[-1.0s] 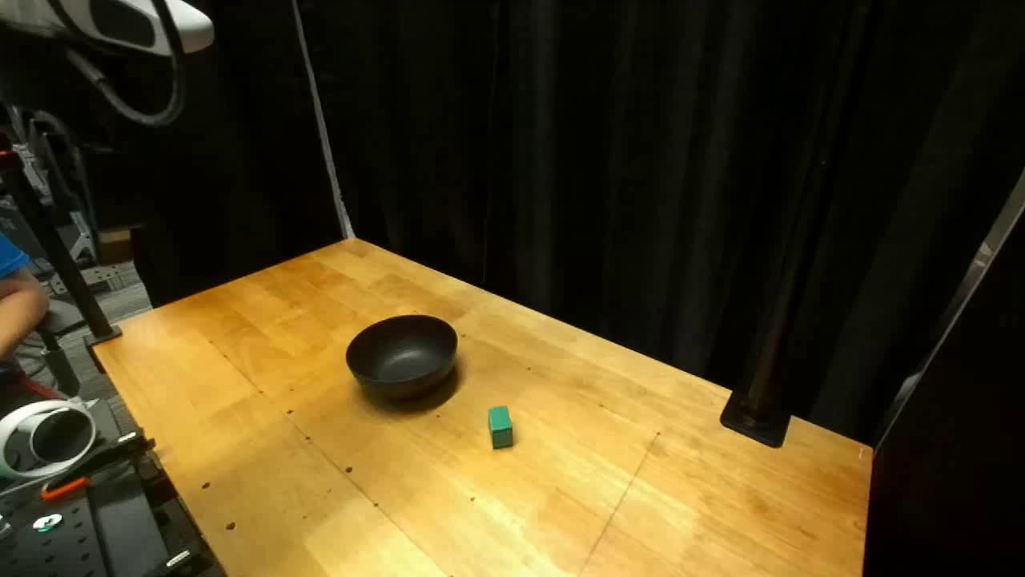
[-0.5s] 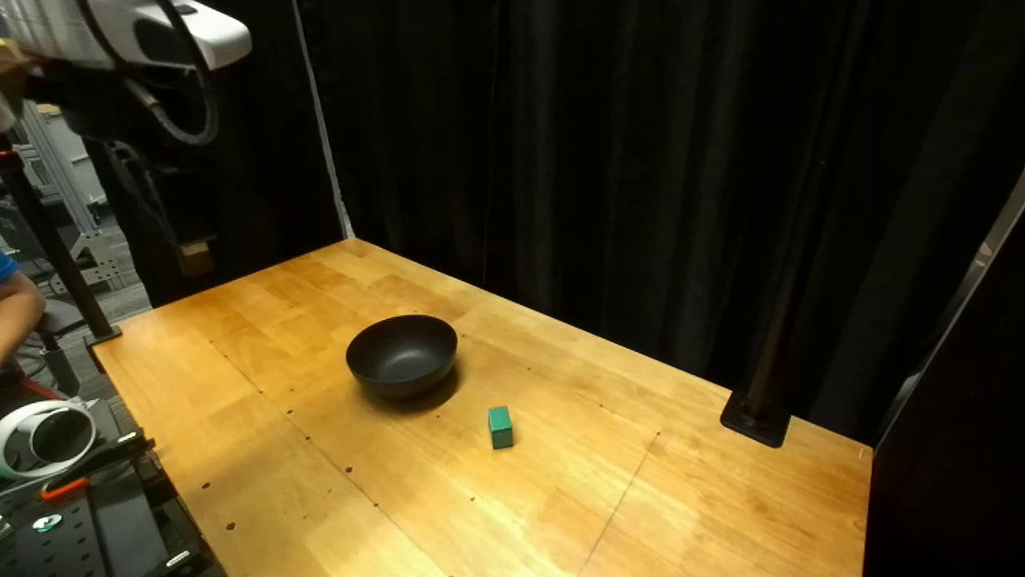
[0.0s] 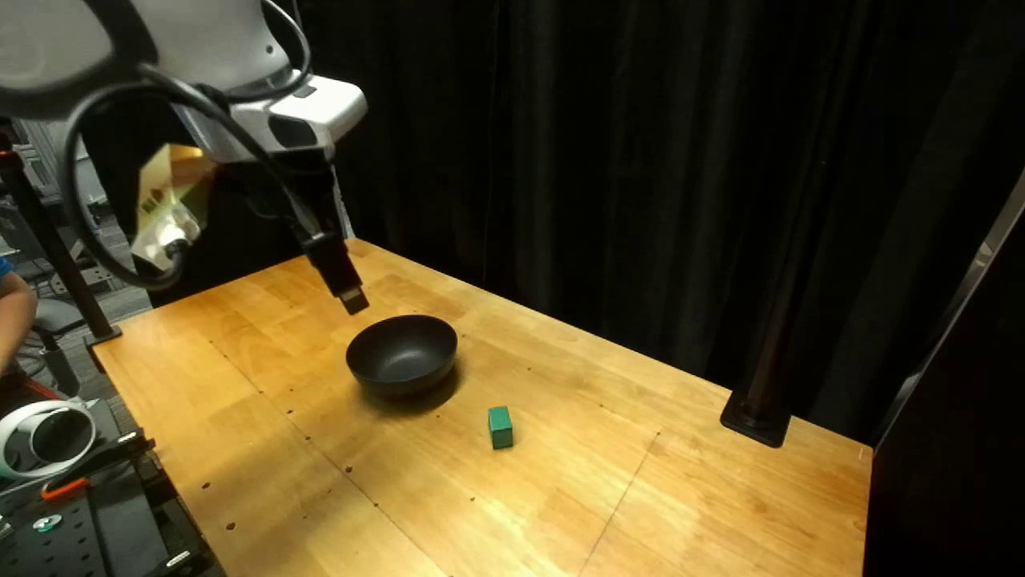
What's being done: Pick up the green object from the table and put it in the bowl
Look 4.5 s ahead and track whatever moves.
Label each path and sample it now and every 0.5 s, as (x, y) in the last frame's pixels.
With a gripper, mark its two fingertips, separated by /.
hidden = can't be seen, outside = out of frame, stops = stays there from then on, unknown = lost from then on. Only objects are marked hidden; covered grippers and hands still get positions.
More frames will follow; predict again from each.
green block: (500, 426) (500, 426) (501, 428) (533, 435) (537, 442) (538, 442) (535, 433) (530, 415) (464, 338) (385, 361)
gripper: (359, 308)/(335, 268) (438, 384)/(428, 337) (505, 418)/(496, 371) (543, 428)/(534, 380) (544, 433)/(538, 384) (545, 443)/(544, 394) (539, 449)/(540, 418) (534, 432)/(536, 406) (467, 351)/(469, 330) (367, 334)/(374, 302)

